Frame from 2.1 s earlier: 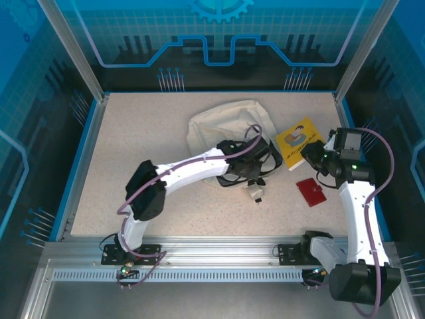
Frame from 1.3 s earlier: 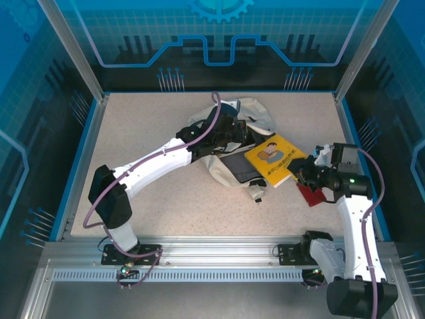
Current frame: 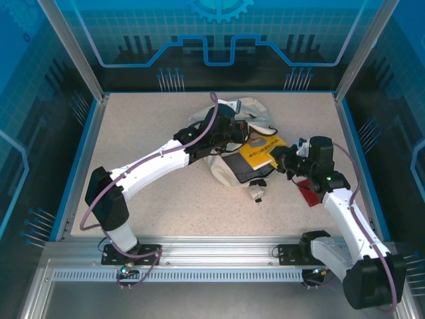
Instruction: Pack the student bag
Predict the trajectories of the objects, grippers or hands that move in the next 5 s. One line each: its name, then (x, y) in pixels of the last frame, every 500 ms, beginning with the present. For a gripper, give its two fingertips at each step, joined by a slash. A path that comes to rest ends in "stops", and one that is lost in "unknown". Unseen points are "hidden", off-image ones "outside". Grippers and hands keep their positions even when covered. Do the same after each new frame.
yellow picture book: (260, 148) (247, 146) (235, 136) (237, 136) hidden hidden hidden hidden hidden hidden hidden
robot's left gripper: (245, 127)/(246, 127) (245, 127)/(246, 127) (245, 127)/(245, 127) (241, 125)/(242, 125) (228, 138)/(245, 136) (185, 159)/(200, 151) (182, 169)/(195, 160) (205, 175)/(208, 173) (207, 180)/(207, 180) stops
robot's right gripper: (268, 153)/(268, 155) (255, 154)/(256, 156) (244, 142)/(245, 144) (246, 147)/(250, 158) (272, 169)/(280, 179) (234, 157)/(246, 158) (219, 173)/(226, 172) (218, 175)/(223, 175) (216, 177)/(221, 176) (215, 176)/(219, 176) (221, 174)/(221, 174)

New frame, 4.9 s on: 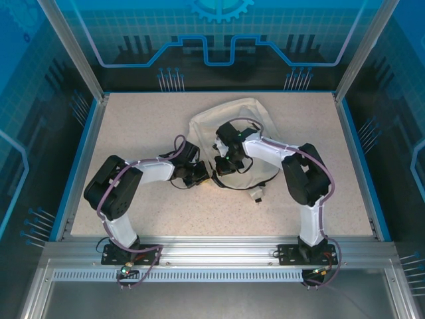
robot's left gripper: (207, 180)/(207, 180) (203, 175)/(206, 173) (206, 163)/(213, 159) (207, 165)/(208, 165) (207, 164)/(207, 164) (204, 161)/(205, 161) (201, 155)/(201, 155) (181, 148)/(190, 141) (199, 168)/(209, 158) (203, 167)/(206, 164) (200, 166)/(201, 166)
robot's right gripper: (221, 175)/(221, 175) (220, 178)/(220, 178) (216, 177)/(216, 177) (216, 177)/(216, 177) (221, 183)/(221, 183) (242, 186)/(242, 186) (242, 182)/(242, 182) (210, 174)/(210, 174) (211, 175)/(211, 175) (220, 177)/(220, 177) (234, 171)/(234, 171)

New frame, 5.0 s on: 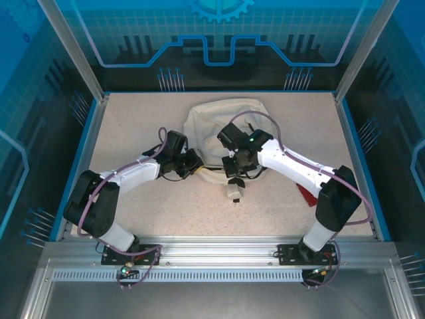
cream canvas backpack: (228, 141) (219, 142) (212, 143) (209, 144) (209, 144) (209, 144) (207, 144) (204, 144) (201, 145) stops
robot's left gripper: (201, 166)/(201, 165) (187, 163)/(188, 162) (165, 156)/(165, 156) (152, 161)/(163, 149) (179, 173)/(187, 156) (185, 167)/(187, 163) (181, 169)/(182, 168) (174, 167)/(174, 166) (167, 167)/(168, 166) stops
robot's right gripper: (233, 171)/(233, 171) (245, 169)/(245, 169) (214, 175)/(214, 175) (194, 174)/(194, 174) (197, 175)/(197, 175) (205, 174)/(205, 174) (229, 168)/(229, 168) (222, 168)/(222, 168) (228, 169)/(228, 169) (198, 174)/(213, 168) (202, 180)/(211, 174)

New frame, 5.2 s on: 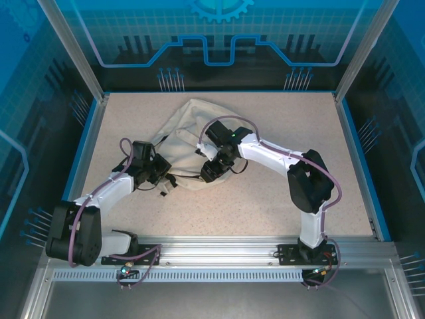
robot's right gripper: (205, 180)/(210, 176) (203, 182)/(211, 176) (204, 184)/(207, 182) (201, 183)/(207, 180) (198, 186)/(212, 177) (196, 196)/(206, 189) (202, 190)/(209, 185) (201, 190)/(205, 184) (202, 190)/(206, 184) (199, 190)/(199, 190) (195, 190)/(195, 190)

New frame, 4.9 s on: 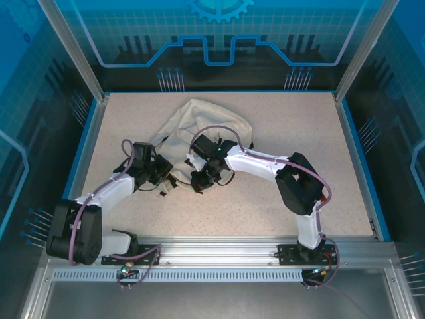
robot's left gripper: (171, 169)/(171, 168) (172, 170)/(173, 168) (170, 185)/(179, 178) (188, 201)/(199, 201) (190, 193)/(198, 195) (191, 194)/(194, 195) (188, 191)/(189, 192) (190, 194)/(198, 195) (169, 181)/(182, 176) (157, 175)/(169, 165) (156, 176)/(169, 165)
robot's right gripper: (195, 190)/(195, 190) (188, 190)/(193, 188) (212, 174)/(226, 177) (214, 173)/(228, 178) (215, 173)/(228, 179) (219, 172)/(223, 174) (230, 171)/(230, 171) (234, 164)/(242, 167) (211, 187)/(222, 183) (191, 201)/(199, 197) (193, 194)/(200, 190)

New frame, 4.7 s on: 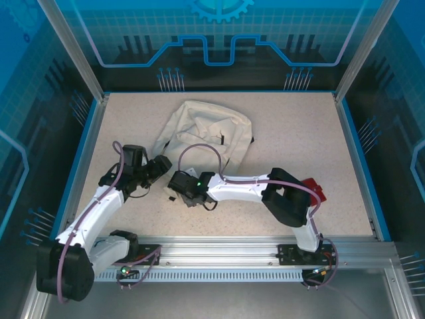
cream canvas backpack: (201, 146) (201, 146) (201, 146) (201, 146) (201, 146) (201, 146) (201, 146) (200, 146) (204, 147) (209, 147) (211, 146)
robot's left gripper: (156, 175)/(169, 165) (157, 176)/(169, 165) (165, 178)/(175, 166) (169, 176)/(174, 169) (169, 174)/(170, 173) (170, 174)/(171, 174) (171, 174)/(171, 173) (169, 172)/(169, 172) (165, 172)/(171, 166) (197, 155)/(205, 152) (234, 146)/(238, 145)
robot's right gripper: (191, 197)/(200, 192) (196, 192)/(199, 190) (194, 192)/(194, 192) (192, 192)/(192, 192) (209, 188)/(209, 188) (219, 178)/(219, 178) (219, 179)/(219, 179) (191, 185)/(191, 185) (213, 183)/(213, 183) (238, 171)/(238, 171) (244, 173)/(244, 173)

